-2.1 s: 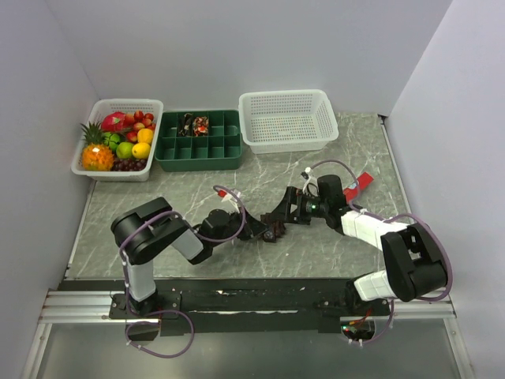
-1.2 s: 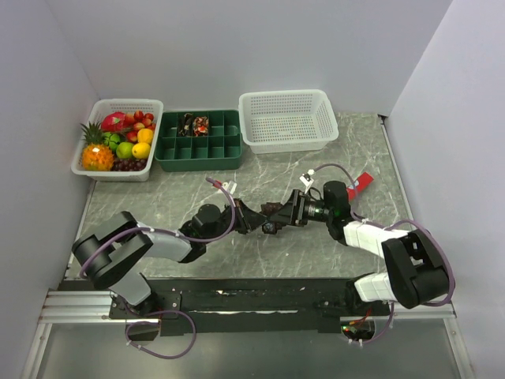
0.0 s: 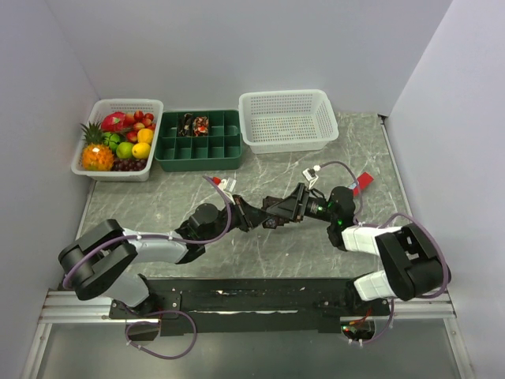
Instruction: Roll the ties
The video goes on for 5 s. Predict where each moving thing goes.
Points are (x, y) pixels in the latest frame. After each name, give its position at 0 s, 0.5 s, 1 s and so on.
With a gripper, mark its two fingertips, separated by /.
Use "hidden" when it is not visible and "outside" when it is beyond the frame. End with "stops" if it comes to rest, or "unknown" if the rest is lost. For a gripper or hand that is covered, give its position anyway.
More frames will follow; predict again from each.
dark patterned rolled tie: (273, 212) (271, 212) (270, 210) (270, 210) (270, 208) (268, 201) (261, 176) (241, 141) (231, 133) (231, 140) (232, 143)
robot's left gripper: (271, 213)/(271, 213) (268, 213)/(269, 213) (266, 211)/(266, 211) (267, 212)/(267, 212) (265, 210)/(265, 210) (248, 204)/(261, 204) (218, 179)/(233, 175) (197, 168)/(214, 160) (192, 166)/(210, 157) (185, 165)/(203, 157) (184, 164)/(201, 155)
robot's right gripper: (266, 209)/(269, 212) (266, 209)/(268, 212) (268, 210)/(273, 210) (265, 210)/(268, 211) (263, 208)/(263, 209) (263, 202)/(264, 202) (259, 175)/(264, 176) (235, 137)/(241, 139) (224, 133)/(232, 135) (230, 142)/(238, 144) (229, 144)/(237, 146)

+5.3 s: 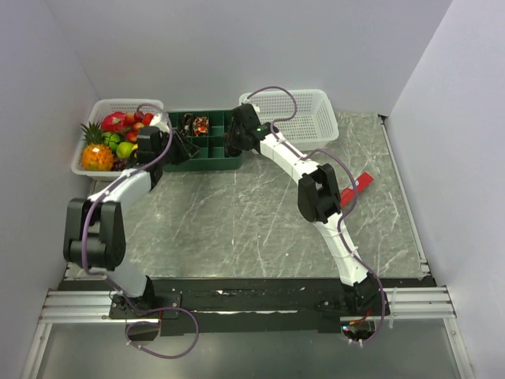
robot's left gripper: (196, 150)/(199, 149) (225, 141)/(225, 141) (233, 137)/(233, 137) (235, 138)/(235, 138) (235, 138)/(235, 138) (235, 139)/(236, 138) (237, 134)/(239, 133) (247, 142)/(247, 142) (244, 136)/(244, 136) (243, 140)/(243, 140) (234, 126)/(243, 123)
robot's right gripper: (229, 144)/(237, 146) (229, 145)/(237, 147) (233, 145)/(241, 147) (230, 145)/(246, 147) (227, 146)/(248, 149) (230, 143)/(252, 145) (237, 140)/(260, 143) (249, 135)/(271, 139) (251, 137)/(273, 142) (253, 141)/(275, 146) (255, 136)/(277, 140)

